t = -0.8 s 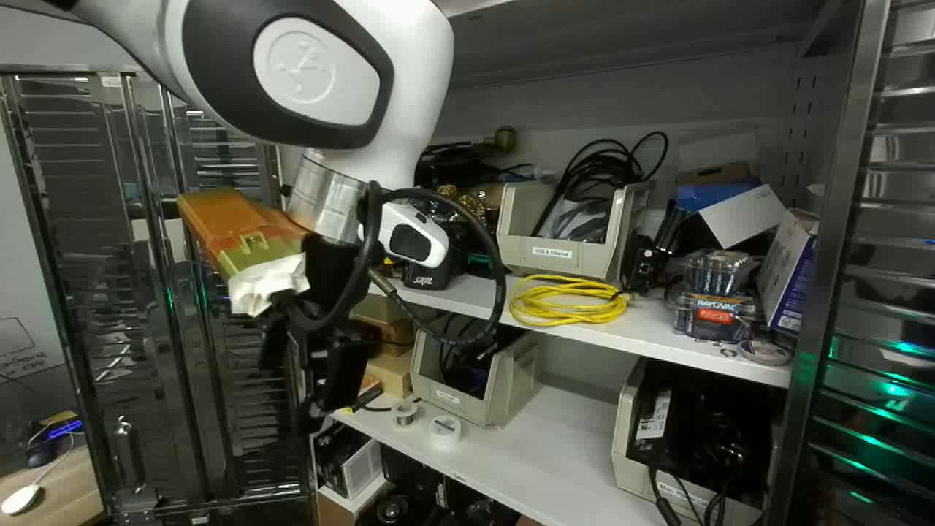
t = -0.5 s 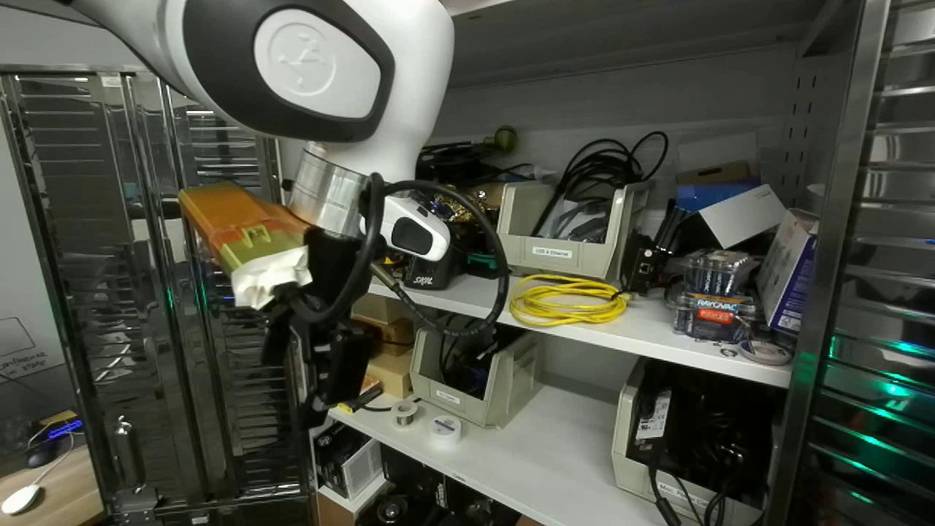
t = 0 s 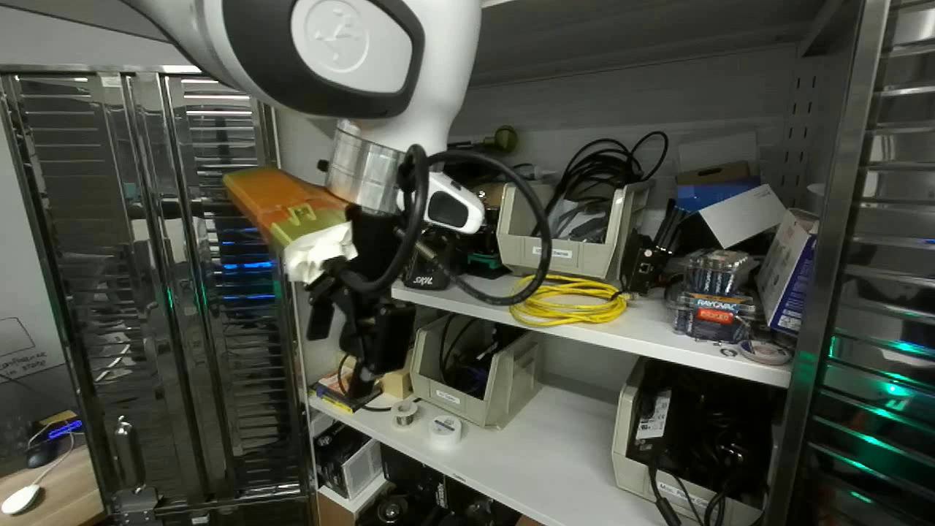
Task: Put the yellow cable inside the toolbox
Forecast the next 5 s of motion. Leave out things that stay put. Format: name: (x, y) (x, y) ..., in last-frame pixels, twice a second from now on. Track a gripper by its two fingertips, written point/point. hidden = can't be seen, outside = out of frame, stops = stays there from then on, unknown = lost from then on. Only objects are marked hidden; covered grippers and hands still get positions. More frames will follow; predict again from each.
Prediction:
coiled yellow cable: (568, 301) (568, 301) (568, 301) (568, 301) (568, 301) (566, 302) (557, 304) (547, 299) (491, 285) (499, 253) (519, 195)
gripper: (359, 395)/(319, 342) (484, 326)/(438, 288) (571, 291)/(527, 261) (616, 319)/(573, 289) (609, 332)/(570, 300) (583, 338)/(555, 314) (573, 330)/(566, 324) (566, 318)/(559, 313) (516, 280)/(511, 276) (519, 211)/(514, 208) (535, 145)/(531, 142)

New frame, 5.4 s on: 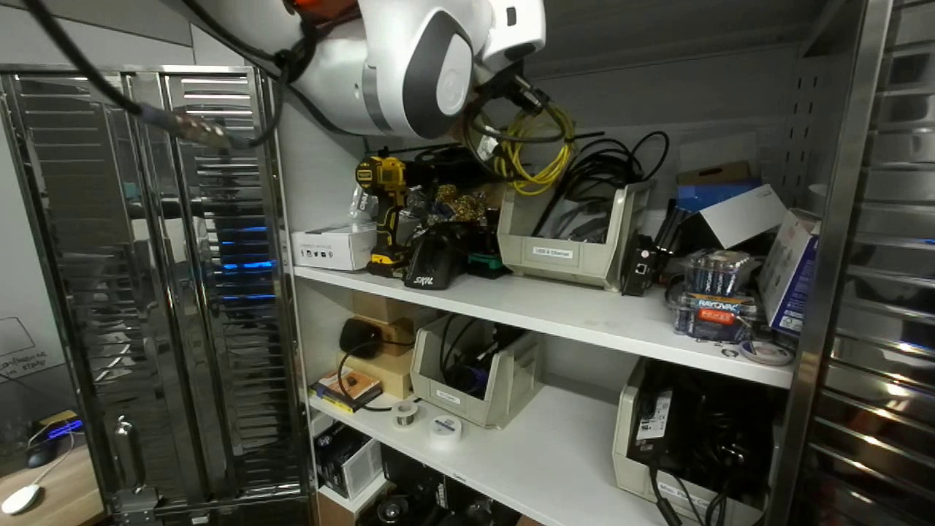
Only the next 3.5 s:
coiled yellow cable: (535, 149) (581, 192) (579, 209) stops
gripper: (537, 110)/(533, 108) (591, 158)/(587, 156) (599, 180)/(592, 176) (573, 185)/(545, 169) (569, 227)/(533, 204) (521, 243)/(484, 219) (397, 304)/(362, 273) (325, 293)/(290, 262)

